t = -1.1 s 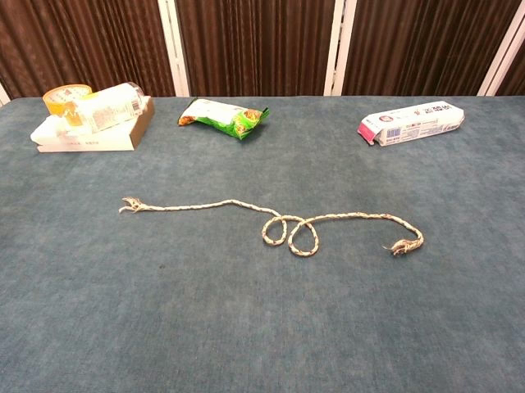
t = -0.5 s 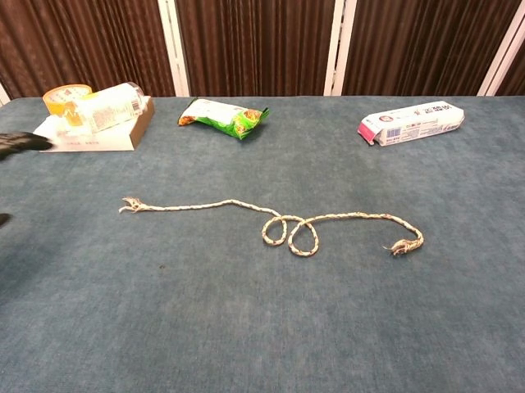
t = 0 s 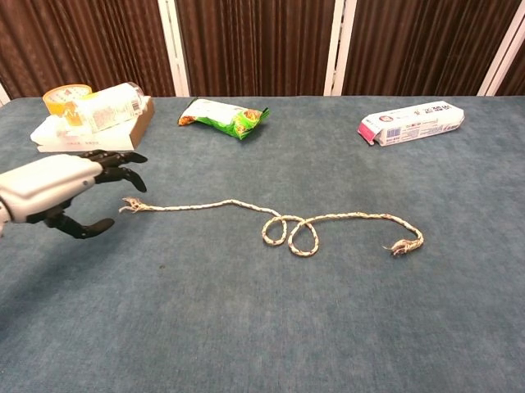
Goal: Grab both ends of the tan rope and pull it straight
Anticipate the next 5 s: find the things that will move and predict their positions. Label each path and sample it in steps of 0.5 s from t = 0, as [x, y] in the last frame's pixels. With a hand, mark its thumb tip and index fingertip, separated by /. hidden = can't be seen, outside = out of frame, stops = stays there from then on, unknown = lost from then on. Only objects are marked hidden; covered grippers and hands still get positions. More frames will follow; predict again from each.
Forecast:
tan rope: [285, 223] [285, 223] [285, 223] [285, 223] [282, 223] [277, 223] [275, 223] [272, 222] [267, 220] [283, 210] [292, 193]
left robot hand: [112, 222]/[144, 190] [127, 211]/[139, 201] [134, 213]/[142, 204] [134, 211]/[138, 204] [122, 203]/[126, 197] [107, 201]/[111, 195] [102, 199]/[106, 194] [96, 196]/[100, 191] [82, 190]/[86, 184] [56, 187]/[61, 181] [40, 191]/[44, 185]
right robot hand: outside outside outside outside [518, 234]/[492, 183] [438, 243]/[414, 223] [410, 251]/[395, 238] [414, 246]/[407, 237] [432, 229]/[425, 221] [508, 187]/[507, 174] outside

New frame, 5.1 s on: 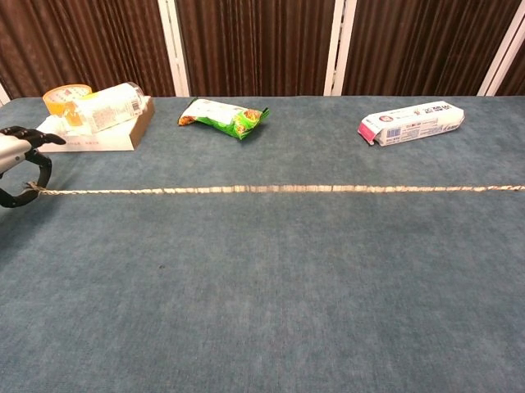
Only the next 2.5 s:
tan rope: [294, 189] [297, 212] stops
left robot hand: [37, 192]/[41, 187] [44, 200]/[49, 194] [42, 205]/[64, 183] [25, 194]/[54, 141] outside outside

